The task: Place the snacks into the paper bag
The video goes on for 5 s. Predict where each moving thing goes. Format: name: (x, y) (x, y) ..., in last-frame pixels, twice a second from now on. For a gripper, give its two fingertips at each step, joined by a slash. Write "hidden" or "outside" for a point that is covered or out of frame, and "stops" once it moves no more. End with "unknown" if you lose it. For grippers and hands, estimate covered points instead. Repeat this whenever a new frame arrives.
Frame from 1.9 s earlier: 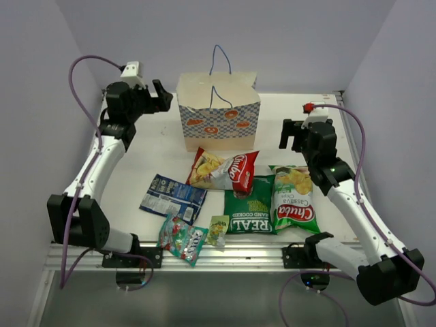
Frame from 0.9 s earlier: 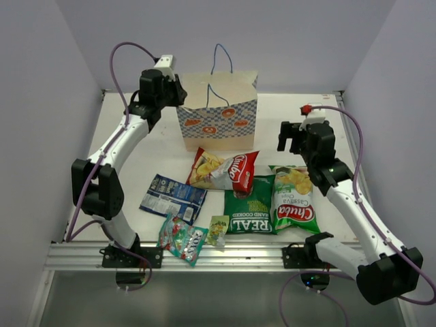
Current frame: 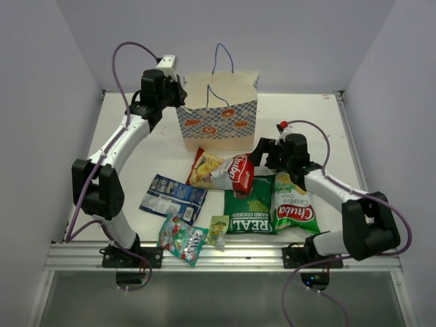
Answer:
red Chuba chips bag: (223, 171) (222, 171) (250, 147) (264, 107) (257, 68) (233, 63) (203, 81) (213, 96) (203, 109) (199, 113) (198, 110)
robot's right gripper: (248, 157)/(266, 158) (253, 159)/(253, 159) (263, 140)/(263, 140) (269, 80)/(269, 80) (274, 1)/(274, 1) (233, 24)/(233, 24) (209, 47)/(210, 47) (216, 60)/(216, 60) (202, 76)/(202, 76) (182, 86)/(205, 82) (210, 72)/(239, 65)

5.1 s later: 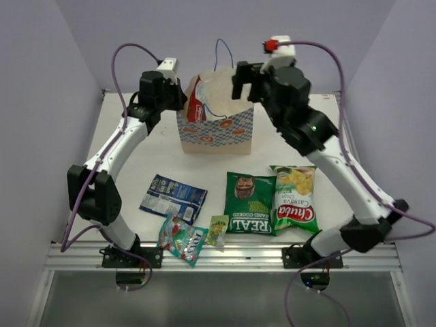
green and white Chuba chips bag: (294, 199) (295, 199) (301, 203) (298, 202) (297, 194) (287, 157) (280, 122) (268, 63) (236, 52) (219, 103) (219, 104)
robot's right gripper: (231, 78)/(262, 75) (259, 171)/(278, 167) (277, 176)/(293, 176) (287, 176)/(287, 176) (283, 167)/(283, 167) (287, 134)/(287, 134) (289, 94)/(289, 94) (276, 29)/(276, 29) (243, 3)/(244, 3) (229, 8)/(229, 8) (231, 74)/(239, 74)

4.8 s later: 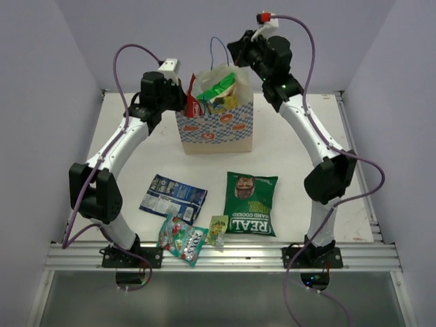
checkered paper bag: (217, 110) (217, 110) (217, 110) (217, 110) (217, 110) (217, 110) (217, 110) (218, 116) (220, 121) (221, 122) (220, 124)
green and white Chuba chips bag: (219, 104) (219, 104) (219, 104) (219, 104) (219, 104) (219, 105) (218, 110) (219, 115) (219, 118) (219, 120) (218, 121)
dark green REAL chips bag: (250, 204) (250, 203) (249, 200) (254, 198) (267, 132) (240, 64) (227, 85) (226, 99) (226, 111) (224, 118) (223, 123)
small yellow-green snack packet: (217, 230) (217, 230) (215, 228) (217, 228) (227, 231) stops
robot's right gripper: (228, 44)/(229, 44) (231, 144)/(254, 142) (241, 187)/(254, 185) (251, 181)/(251, 181) (273, 105)/(273, 105) (251, 27)/(251, 27) (228, 69)/(228, 69) (233, 76)/(234, 75) (225, 95)/(226, 95) (226, 106)/(227, 106) (224, 116)/(230, 114)

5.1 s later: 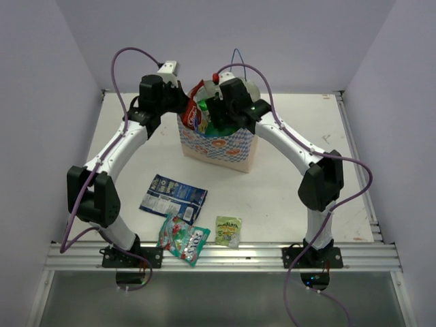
blue snack bag: (174, 199) (174, 199) (174, 199) (174, 199) (174, 199) (178, 190) (191, 163) (211, 114) (218, 83) (210, 98) (212, 116)
robot's left gripper: (191, 100)/(191, 100) (184, 106)/(184, 106) (182, 107)/(182, 107) stops
robot's right gripper: (216, 119)/(238, 110) (234, 91)/(263, 83) (201, 191)/(220, 174) (180, 200)/(198, 185) (180, 204)/(194, 191) (190, 197)/(190, 197) (196, 176)/(196, 176) (233, 120)/(233, 120) (245, 68)/(245, 68) (218, 97)/(219, 97) (218, 116)/(219, 116)

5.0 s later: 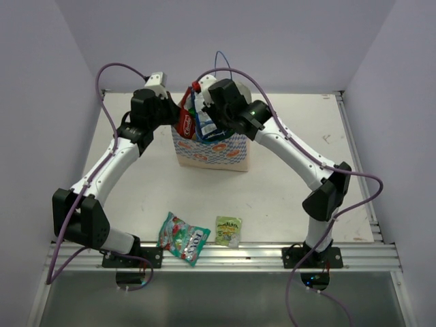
teal candy bag: (183, 238) (183, 238) (183, 238) (183, 238) (183, 238) (182, 239) (184, 236) (195, 210) (206, 135) (220, 89) (211, 108)
robot's right gripper: (218, 118)/(219, 118) (216, 138)/(216, 138) (212, 133)/(232, 114) (204, 201)/(221, 182) (177, 230)/(190, 211) (179, 235)/(184, 226) (181, 231)/(181, 231) (188, 206)/(189, 205) (213, 131)/(214, 131) (218, 72)/(219, 72) (210, 102)/(211, 101)

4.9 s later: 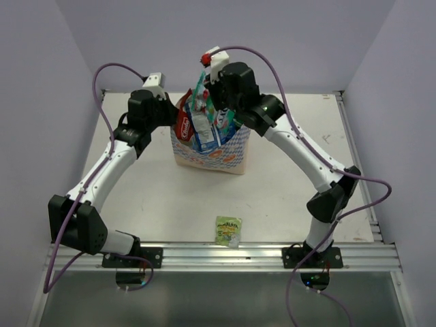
teal candy bag: (212, 106) (207, 123) (206, 130) (206, 131) stops
small yellow-green snack packet: (228, 231) (228, 231) (228, 231) (228, 231) (228, 231) (229, 233) (234, 243) (234, 243) hidden (242, 150) (221, 121)
robot's right gripper: (211, 92)/(211, 92) (204, 124)/(205, 124) (192, 125)/(215, 105) (214, 184)/(234, 167) (215, 214)/(235, 200) (214, 222)/(226, 214) (212, 238)/(227, 224) (219, 245)/(236, 230) (230, 238)/(230, 238) (223, 192)/(224, 192) (238, 104)/(238, 104)

